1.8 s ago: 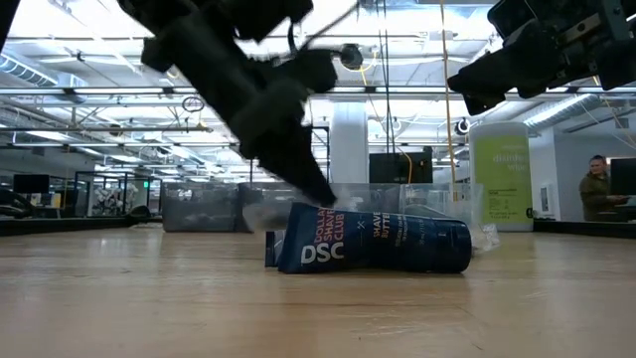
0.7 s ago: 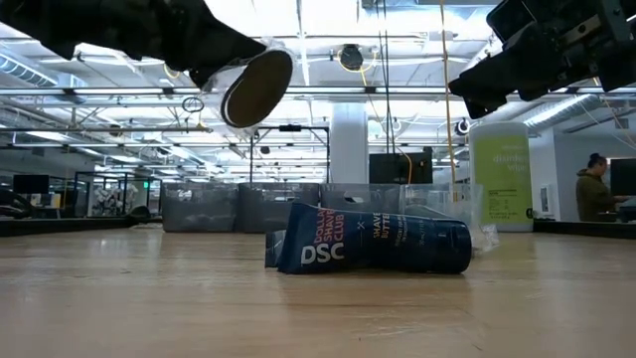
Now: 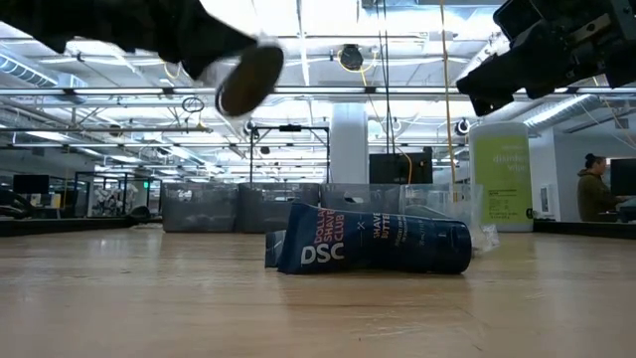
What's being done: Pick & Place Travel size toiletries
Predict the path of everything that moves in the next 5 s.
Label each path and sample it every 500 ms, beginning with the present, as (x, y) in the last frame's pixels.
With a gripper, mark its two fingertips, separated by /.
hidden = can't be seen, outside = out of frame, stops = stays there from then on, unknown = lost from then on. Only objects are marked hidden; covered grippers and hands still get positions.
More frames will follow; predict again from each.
plastic-wrapped brown oval pad: (248, 80) (209, 65) (199, 62) (205, 73) (246, 85) (270, 115) (279, 168) (283, 182) (286, 185) hidden hidden
robot's left gripper: (260, 46)/(260, 46) (222, 33)/(222, 33) (212, 29)/(212, 29) (213, 39)/(213, 39) (255, 37)/(255, 37) (289, 92)/(289, 92) (294, 155)/(295, 155) (296, 162)/(297, 161) (292, 166)/(298, 164) (287, 167)/(305, 163) (330, 114)/(340, 99)
robot's right gripper: (469, 74)/(459, 82) (502, 81)/(491, 88) (492, 107)/(484, 112) stops

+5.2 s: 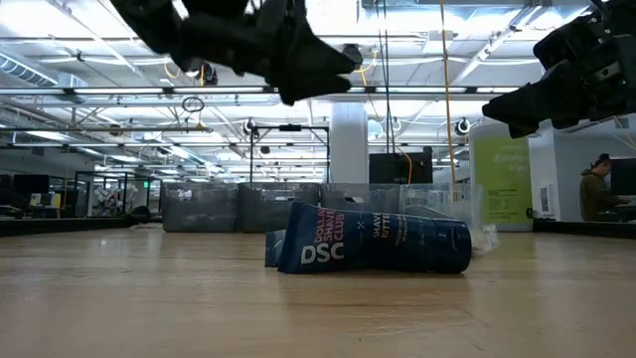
plastic-wrapped black oval pad: (447, 231) (447, 231) (447, 231) (447, 231) (447, 231) (447, 231) (447, 231) (446, 231) (442, 229) (395, 161) (378, 135)
robot's left gripper: (352, 86)/(354, 70) (389, 97)/(388, 95) (368, 62)/(368, 62) (214, 49)/(214, 49) (193, 78)/(192, 77) (193, 79)/(193, 78) (193, 79)/(193, 78) (193, 79)/(193, 78) (193, 79)/(193, 78) (197, 81)/(196, 80) (269, 80)/(270, 71)
robot's right gripper: (492, 109)/(485, 114) (492, 109)/(485, 114) (491, 102)/(483, 108) (487, 70)/(480, 79) (484, 38)/(477, 51) (471, 78)/(448, 98) (462, 213)/(440, 213) (468, 245)/(450, 241) (455, 232)/(455, 232) (415, 145)/(415, 145) (403, 133)/(403, 133)

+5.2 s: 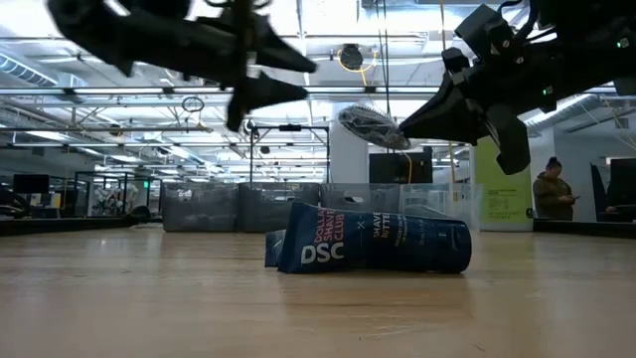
plastic-wrapped black oval pad: (375, 127) (375, 128) (374, 128) (374, 127) (376, 124) (377, 121) (370, 122) (350, 113) (320, 86) (291, 60) (283, 82)
robot's left gripper: (311, 93)/(317, 70) (353, 141)/(371, 105) (365, 127)/(378, 97) (369, 120)/(375, 104) (370, 115)/(373, 110) (370, 115)/(373, 111) (369, 120)/(370, 118) (334, 75)/(334, 73) (290, 45)/(290, 44) (287, 44)/(287, 43) (277, 61)/(279, 60)
robot's right gripper: (402, 130)/(402, 130) (402, 130)/(402, 130) (402, 131)/(402, 131) (402, 131)/(402, 131) (402, 131)/(402, 131) (401, 129)/(401, 126) (421, 59)/(411, 69) (492, 47)/(474, 67) (505, 62)/(486, 79) (502, 69)/(489, 84) (501, 71)/(488, 86)

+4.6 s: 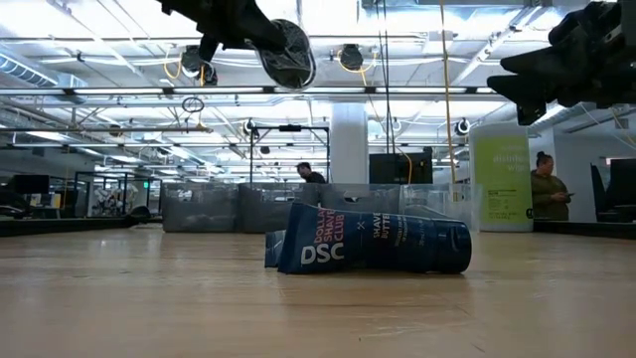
plastic-wrapped black oval pad: (285, 55) (283, 89) (280, 123) (277, 157) (279, 182) (281, 207) (281, 209) (281, 209) (281, 209) (280, 211) (278, 215)
robot's left gripper: (285, 46)/(286, 44) (275, 66)/(276, 66) (272, 95)/(273, 95) (272, 144)/(279, 142) (271, 149)/(283, 147) (266, 149)/(289, 146) (288, 159)/(309, 145) (270, 157)/(293, 148) (256, 159)/(280, 154) (271, 180)/(296, 174) (291, 173)/(312, 166)

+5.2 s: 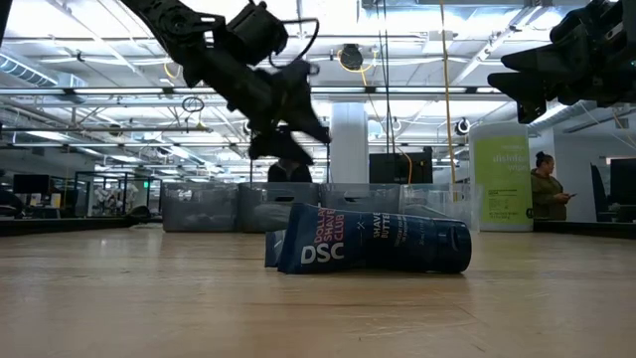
dark blue toiletry tube: (332, 244) (332, 244) (327, 243) (300, 242) (259, 240) (260, 239) (283, 208) (343, 118) (351, 52) (350, 60) (349, 64)
robot's left gripper: (315, 163)/(329, 145) (338, 119)/(338, 93) (370, 158)/(371, 144) (333, 254)/(338, 261) (250, 245)/(254, 253) (243, 251)/(243, 257) (268, 238)/(267, 241) (341, 139)/(342, 138) (359, 70)/(358, 68) (359, 74)/(359, 72) (357, 80)/(358, 78)
robot's right gripper: (501, 72)/(488, 86) (501, 71)/(488, 86) (501, 71)/(488, 86) (501, 72)/(488, 86) (501, 71)/(488, 86) (501, 72)/(488, 86) (501, 72)/(488, 86) (501, 67)/(488, 83) (486, 75)/(478, 93) (456, 50)/(442, 80) (375, 23)/(369, 55)

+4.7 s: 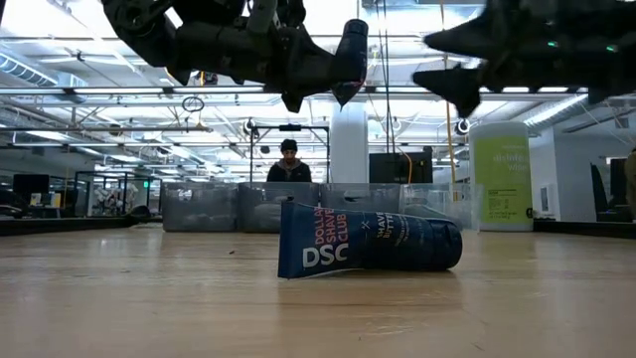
dark blue toiletry tube: (350, 63) (349, 65) (349, 66) (353, 66) (369, 80) (385, 94) (391, 112) (367, 146) (359, 176) (359, 194) hidden
robot's left gripper: (358, 74)/(358, 74) (357, 81)/(357, 81) (357, 82)/(357, 81) (359, 78)/(360, 67) (335, 53)/(344, 16) (295, 47)/(301, 17) (253, 47)/(262, 25) (240, 69)/(255, 44) (249, 93)/(269, 72) (255, 95)/(272, 72) (278, 112)/(284, 81)
robot's right gripper: (421, 43)/(410, 75) (358, 21)/(351, 54) (347, 39)/(344, 58) (346, 47)/(345, 56) (347, 67)/(347, 75) (375, 80)/(376, 85) (387, 108)/(390, 112) (356, 137)/(361, 139) (354, 153)/(361, 155) (351, 151)/(362, 155) (333, 80)/(330, 97)

